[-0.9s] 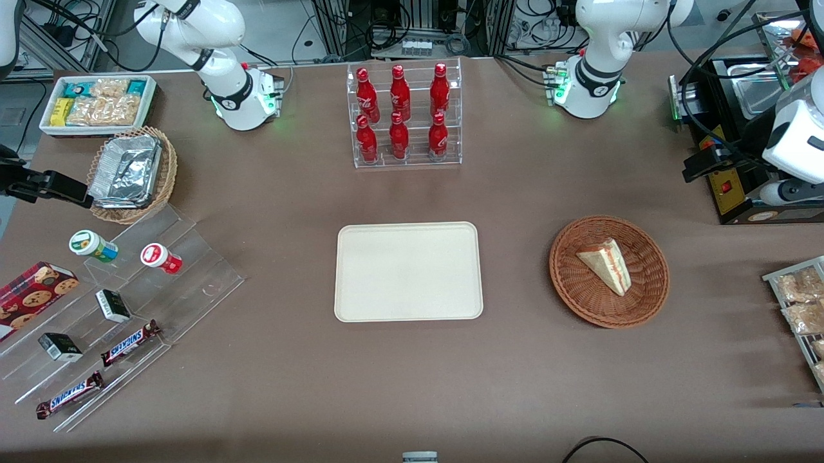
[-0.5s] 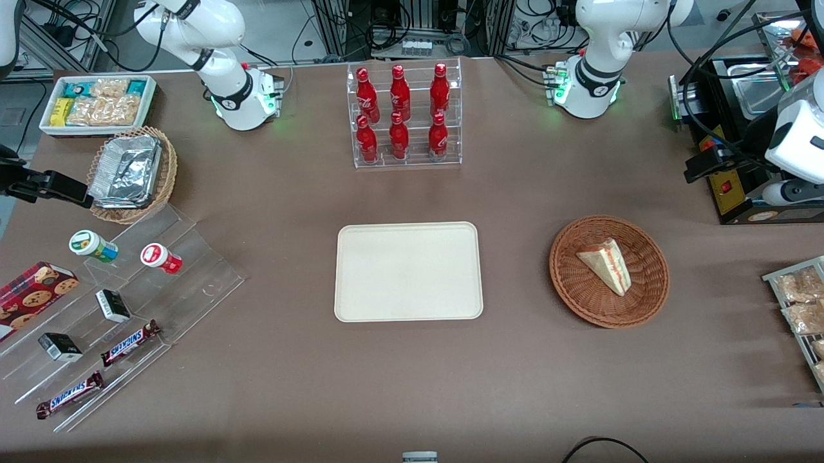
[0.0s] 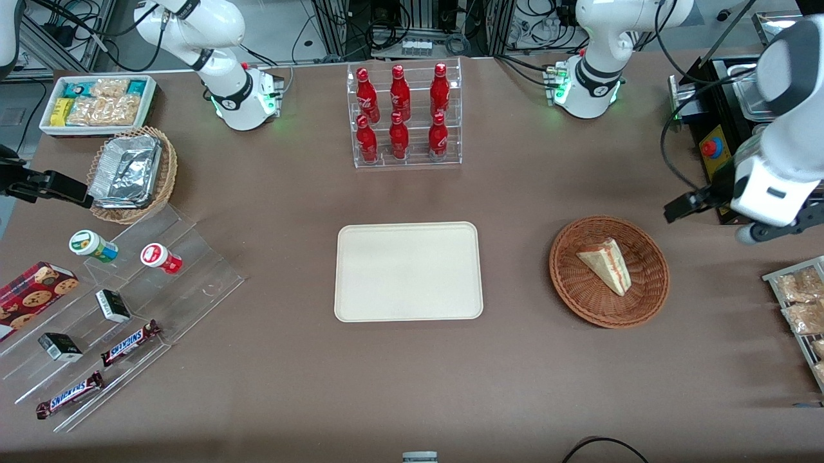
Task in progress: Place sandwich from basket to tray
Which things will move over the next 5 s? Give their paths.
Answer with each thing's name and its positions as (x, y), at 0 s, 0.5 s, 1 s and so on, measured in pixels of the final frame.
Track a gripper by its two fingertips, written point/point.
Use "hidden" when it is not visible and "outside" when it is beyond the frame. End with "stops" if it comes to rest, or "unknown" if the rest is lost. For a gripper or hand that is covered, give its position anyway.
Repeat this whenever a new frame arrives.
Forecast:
triangular sandwich: (606, 265) (606, 265) (606, 265) (606, 265) (606, 265) (608, 266) (603, 263) (531, 258) (465, 254) (443, 259) (442, 259)
gripper: (669, 218)/(712, 204) (633, 248)/(664, 224) (610, 251)/(637, 229) (602, 259)/(629, 238) (598, 266)/(622, 244) (604, 261)/(611, 253) (605, 253)/(610, 250) (532, 238)/(538, 236) (460, 235)/(466, 235) (445, 246)/(450, 246) (436, 249)/(445, 249)

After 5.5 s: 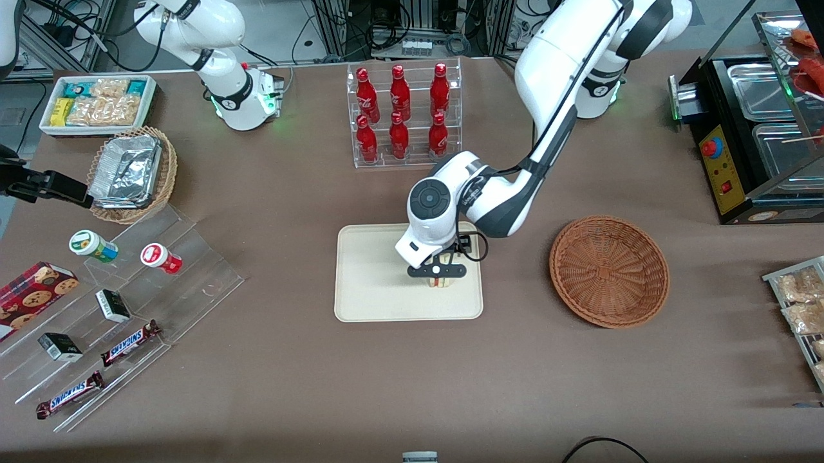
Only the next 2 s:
gripper: (424, 254)/(458, 254) (475, 274)/(514, 266) (543, 290)/(585, 279) (585, 275)/(631, 269) (646, 229)/(697, 221)

